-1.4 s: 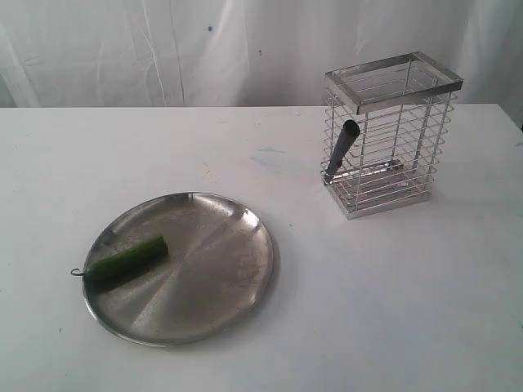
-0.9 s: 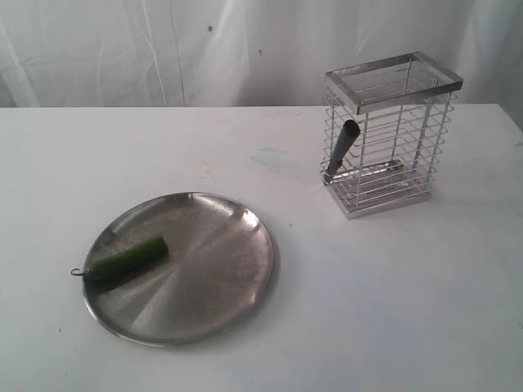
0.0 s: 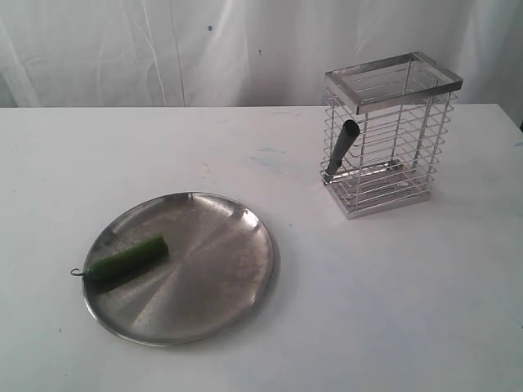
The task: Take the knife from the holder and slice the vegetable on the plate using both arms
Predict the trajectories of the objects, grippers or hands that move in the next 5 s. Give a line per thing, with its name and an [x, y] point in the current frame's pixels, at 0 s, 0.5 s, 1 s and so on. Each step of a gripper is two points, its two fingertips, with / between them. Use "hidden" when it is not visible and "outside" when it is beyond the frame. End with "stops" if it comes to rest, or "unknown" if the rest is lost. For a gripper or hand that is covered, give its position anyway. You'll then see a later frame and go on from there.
black knife: [340, 153] [340, 153] [340, 153] [340, 153] [340, 153] [340, 153] [340, 153] [340, 153] [339, 154] [342, 165] [346, 175]
robot's right gripper: outside outside outside outside outside outside [381, 120]/[420, 108] [323, 128]/[356, 114] [318, 147]/[348, 134] [328, 155]/[355, 144] [339, 167]/[354, 140]

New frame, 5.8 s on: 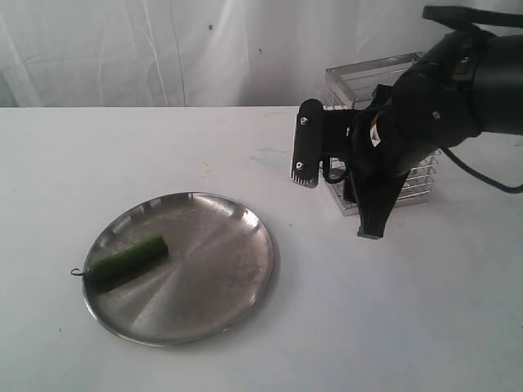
black knife: [347, 177] [347, 176] [347, 173] [341, 163] [331, 148] [320, 133] [292, 193] [270, 241] [257, 258] [242, 270] [229, 282]
robot's right gripper: [350, 202]/[354, 166] [349, 198]/[352, 172] [353, 185]/[357, 167] [369, 153]/[374, 137] [384, 127]/[395, 112] [340, 120]/[355, 107] [268, 201]/[284, 190] [277, 248]/[292, 238] [265, 283]/[278, 273] [262, 312]/[274, 301] [256, 321]/[268, 310]

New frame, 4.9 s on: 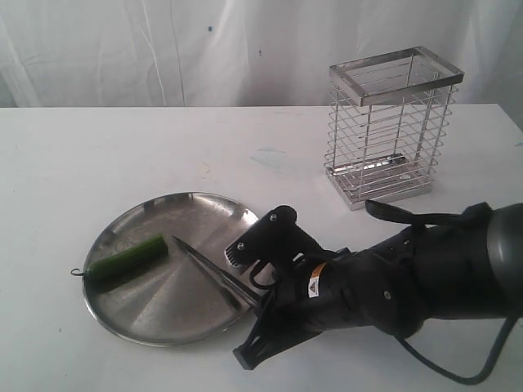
black knife: [230, 280] [227, 287] [228, 294] [230, 300] [231, 301] [230, 300] [230, 299] [230, 298] [230, 298] [230, 298] [229, 291]
robot's right gripper: [258, 322]/[269, 310] [257, 330]/[268, 318] [261, 344]/[272, 331] [265, 353]/[277, 340] [271, 362]/[283, 349] [265, 356]/[281, 339] [256, 351]/[280, 327] [245, 343]/[269, 319] [249, 349]/[273, 325] [250, 350]/[273, 325] [251, 355]/[274, 330]

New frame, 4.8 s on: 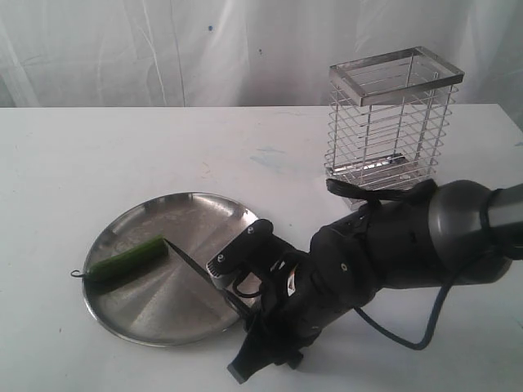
black knife: [230, 298] [226, 280] [222, 261] [218, 245] [211, 238] [203, 231] [240, 209] [233, 213] [227, 215] [213, 237] [202, 258]
robot's left gripper: outside outside outside outside outside outside [128, 121]/[131, 121] [151, 127]/[154, 127] [183, 160]/[186, 160] [145, 154]/[149, 156] [108, 212]/[121, 223]
robot's right gripper: [250, 351]/[273, 327] [255, 349]/[269, 333] [252, 323]/[263, 312] [238, 295]/[251, 285] [229, 298]/[243, 288] [235, 286]/[247, 274] [277, 254]/[288, 240] [264, 259]/[275, 245] [259, 258]/[270, 244] [235, 272]/[248, 261] [215, 295]/[228, 285]

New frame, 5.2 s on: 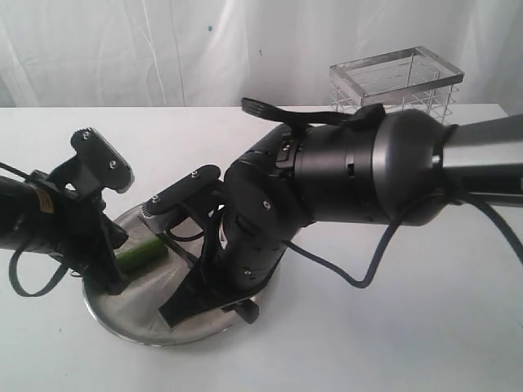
black knife: [199, 265] [196, 267] [194, 270] [194, 276] [189, 272] [188, 274] [183, 276] [179, 281] [180, 279] stops
robot's left gripper: [121, 236]/[126, 241] [135, 249]/[137, 251] [128, 224]/[131, 225] [125, 199]/[128, 200] [124, 201]/[127, 203] [124, 201]/[127, 203] stops
robot's right gripper: [213, 303]/[226, 293] [212, 310]/[225, 300] [210, 309]/[222, 299] [208, 316]/[221, 307] [199, 307]/[212, 299] [197, 312]/[211, 305] [184, 309]/[198, 303] [176, 322]/[191, 316] [182, 316]/[197, 310] [183, 316]/[197, 309] [185, 311]/[199, 305]

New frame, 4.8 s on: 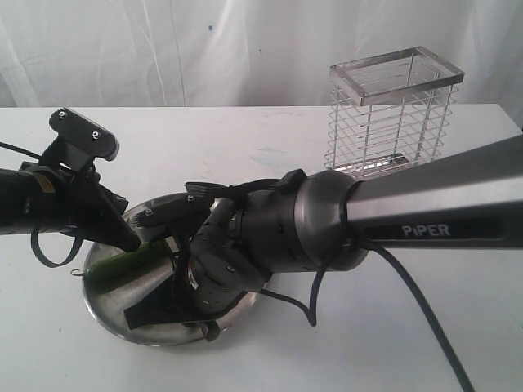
robot's left gripper: [124, 206]/[126, 207] [124, 206]/[126, 207] [124, 206]/[126, 207] [126, 197]/[129, 198] [119, 195]/[122, 195] [127, 118]/[130, 118] [91, 156]/[94, 157] [183, 70]/[184, 69] [166, 149]/[168, 147] [159, 185]/[161, 184] [168, 198]/[169, 197]
robot's right gripper: [185, 311]/[199, 305] [185, 313]/[199, 307] [185, 322]/[199, 316] [185, 323]/[200, 317] [186, 324]/[200, 317] [187, 324]/[201, 317] [188, 324]/[202, 316] [190, 323]/[203, 315] stops

